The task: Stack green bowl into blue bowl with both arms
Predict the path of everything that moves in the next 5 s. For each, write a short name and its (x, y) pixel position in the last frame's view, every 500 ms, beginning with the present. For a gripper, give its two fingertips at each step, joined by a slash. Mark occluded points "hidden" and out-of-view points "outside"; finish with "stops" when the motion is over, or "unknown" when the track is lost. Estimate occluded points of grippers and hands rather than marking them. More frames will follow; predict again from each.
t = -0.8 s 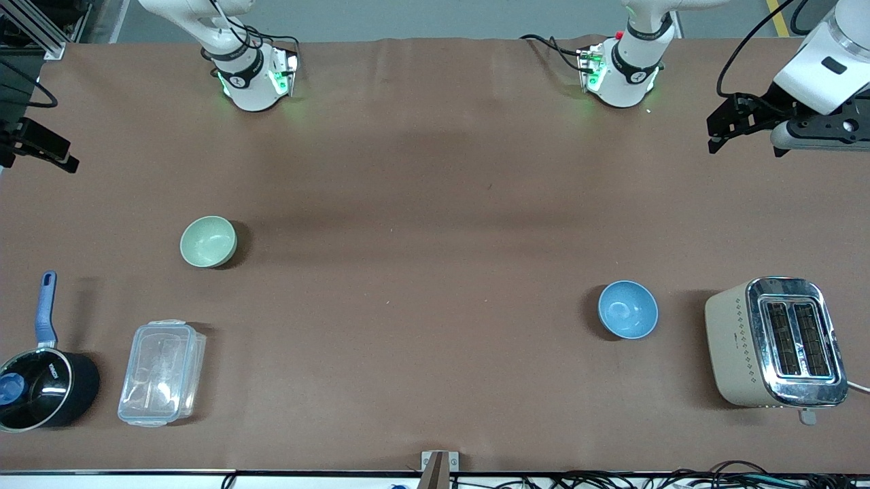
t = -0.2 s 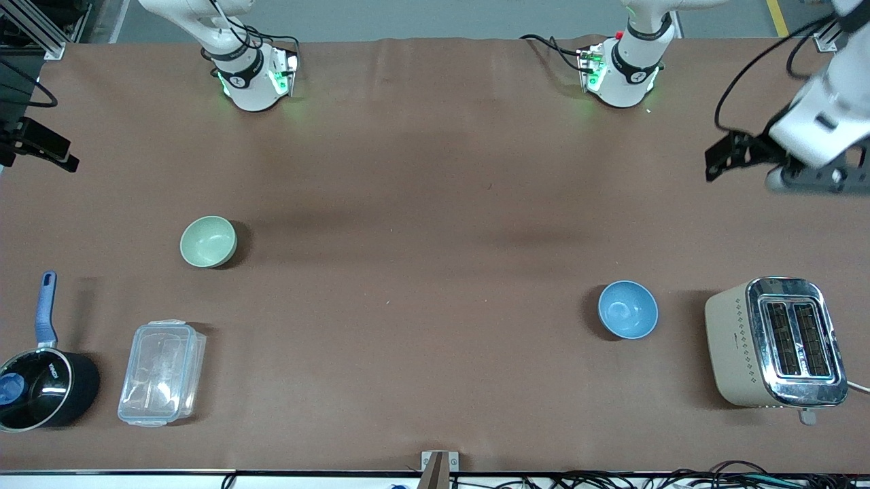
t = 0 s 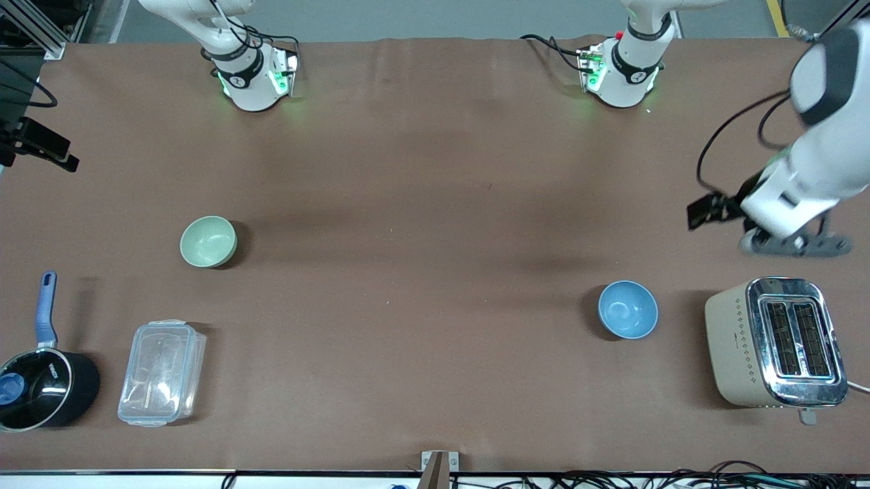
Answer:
green bowl: (208, 242) (208, 242) (208, 242) (210, 241) (212, 240) (198, 231) (236, 233) (303, 235) (373, 237) (414, 238) (418, 239)
blue bowl: (628, 310) (628, 310) (630, 309) (593, 299) (538, 286) (443, 254) (422, 249) stops
robot's left gripper: (692, 226)/(743, 228) (651, 286)/(692, 287) (649, 310)/(671, 311) (651, 314)/(653, 314) (566, 288)/(568, 287) (459, 246)/(461, 246) (446, 266)/(464, 263) (572, 275)/(619, 261) (702, 225)/(762, 224) (731, 155)/(793, 155) (722, 156)/(782, 157)
robot's right gripper: (16, 162)/(75, 166) (62, 206)/(109, 205) (148, 231)/(185, 231) (172, 240)/(203, 240) (187, 240)/(195, 240) (177, 233)/(179, 233) (202, 232)/(204, 232) (320, 224)/(322, 225) (374, 234)/(376, 235) (389, 230)/(391, 230) (392, 233)/(393, 233)

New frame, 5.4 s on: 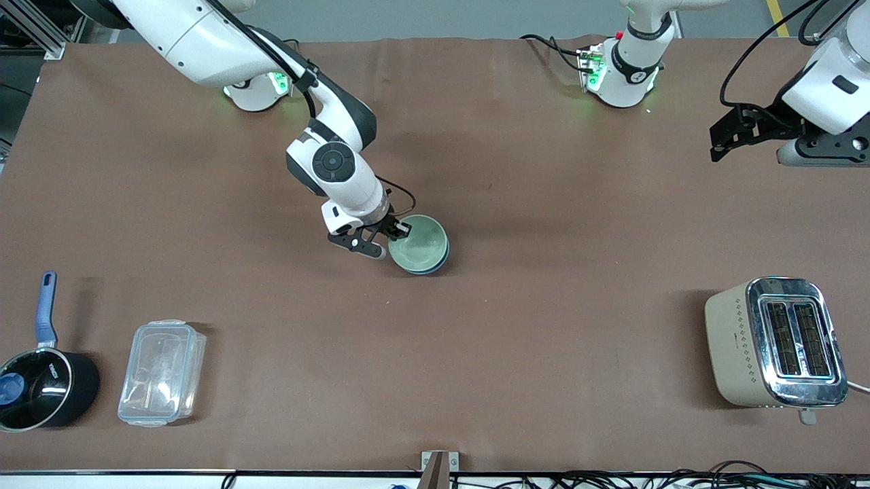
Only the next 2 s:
robot's left gripper: (716, 156)/(776, 157) (711, 161)/(771, 162) (710, 169)/(771, 171) stops
robot's right gripper: (392, 236)/(395, 237) (391, 237)/(398, 239) (330, 229)/(364, 241) (168, 216)/(216, 229) (31, 161)/(87, 170)

